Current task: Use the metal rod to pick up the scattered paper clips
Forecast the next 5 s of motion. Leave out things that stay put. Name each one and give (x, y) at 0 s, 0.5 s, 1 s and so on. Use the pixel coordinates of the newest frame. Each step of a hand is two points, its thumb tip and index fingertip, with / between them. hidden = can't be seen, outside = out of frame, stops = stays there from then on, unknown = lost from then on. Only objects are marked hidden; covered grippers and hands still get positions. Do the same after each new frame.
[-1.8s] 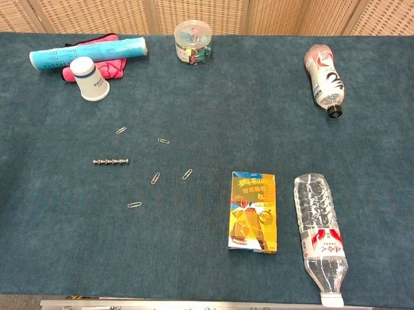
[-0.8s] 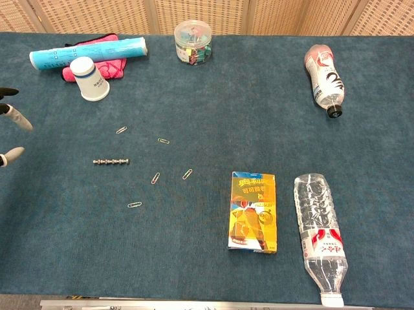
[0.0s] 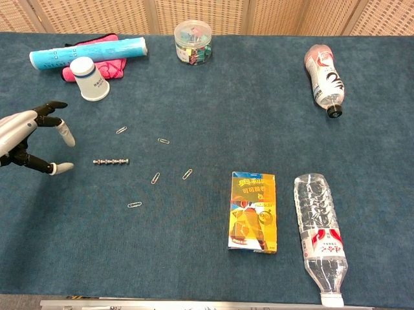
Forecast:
beaded metal rod: (111, 161) (111, 161) (111, 161) (111, 161) (111, 161) (111, 161) (111, 161) (111, 161) (111, 160) (112, 159) (109, 152)
five-fingered robot hand: (72, 165)/(73, 145) (86, 165)/(86, 147) (93, 165)/(92, 148) (99, 166)/(97, 151) (101, 168)/(99, 155) (102, 169)/(99, 156) (102, 170)/(100, 157) (101, 167)/(99, 158) (101, 164)/(99, 158) (101, 161)/(99, 156) (97, 154)/(95, 149)

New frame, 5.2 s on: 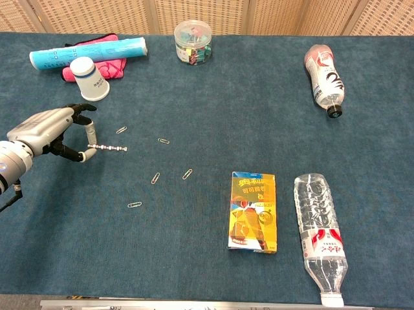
beaded metal rod: (107, 148) (100, 136) (97, 129) (102, 124) (105, 125) (125, 120) (146, 130) (149, 134) (151, 137) (138, 132) (133, 146)
silver paper clip: (122, 130) (122, 130) (122, 130) (122, 129) (124, 125) (143, 121) (160, 130) (160, 136) (164, 138) (151, 132) (148, 145)
silver paper clip: (164, 141) (164, 141) (164, 141) (164, 141) (164, 141) (164, 141) (164, 141) (164, 141) (165, 140) (152, 135) (149, 148)
five-fingered robot hand: (95, 150)/(93, 144) (90, 136)/(87, 130) (88, 129)/(85, 124) (93, 125)/(90, 120) (97, 126)/(93, 120) (116, 120)/(113, 115) (140, 130)/(136, 124) (143, 134)/(140, 129) (146, 138)/(144, 132) (133, 134)/(129, 129) (127, 147)/(123, 142)

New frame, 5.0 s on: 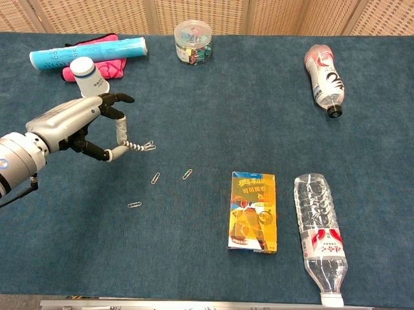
beaded metal rod: (133, 146) (140, 167) (148, 179) (147, 181) (148, 181) (140, 182) (129, 194) (129, 202) (129, 205) (127, 201) (112, 184)
silver paper clip: (148, 145) (151, 166) (159, 177) (158, 180) (158, 180) (151, 179) (142, 191) (141, 199) (142, 202) (140, 199) (125, 183)
silver paper clip: (149, 148) (153, 169) (161, 180) (159, 183) (159, 183) (153, 183) (143, 194) (143, 203) (143, 205) (142, 202) (127, 186)
silver paper clip: (155, 178) (155, 178) (155, 178) (155, 178) (155, 178) (148, 177) (138, 189) (137, 198) (138, 200) (135, 197) (121, 181)
silver paper clip: (135, 205) (135, 205) (135, 205) (135, 205) (135, 205) (135, 205) (135, 205) (135, 205) (135, 204) (133, 202) (119, 186)
five-fingered robot hand: (127, 147)/(123, 142) (137, 169)/(133, 164) (145, 180)/(141, 176) (144, 183)/(140, 178) (145, 183)/(141, 178) (137, 185)/(133, 180) (124, 196)/(120, 192) (125, 204)/(120, 200) (126, 207)/(121, 203) (123, 204)/(118, 200) (108, 186)/(103, 181)

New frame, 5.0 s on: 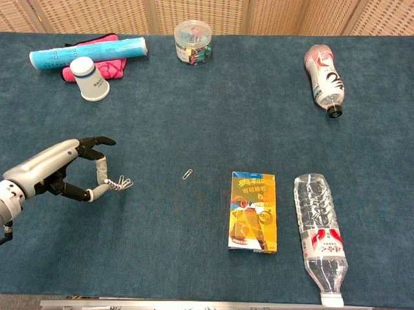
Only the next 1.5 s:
beaded metal rod: (112, 184) (93, 197) (95, 200) (95, 201)
silver paper clip: (125, 183) (118, 192) stops
silver paper clip: (127, 186) (115, 193) stops
silver paper clip: (121, 181) (112, 185) stops
five-fingered robot hand: (108, 186)/(103, 181) (83, 157)/(78, 154) (57, 149)/(57, 143) outside

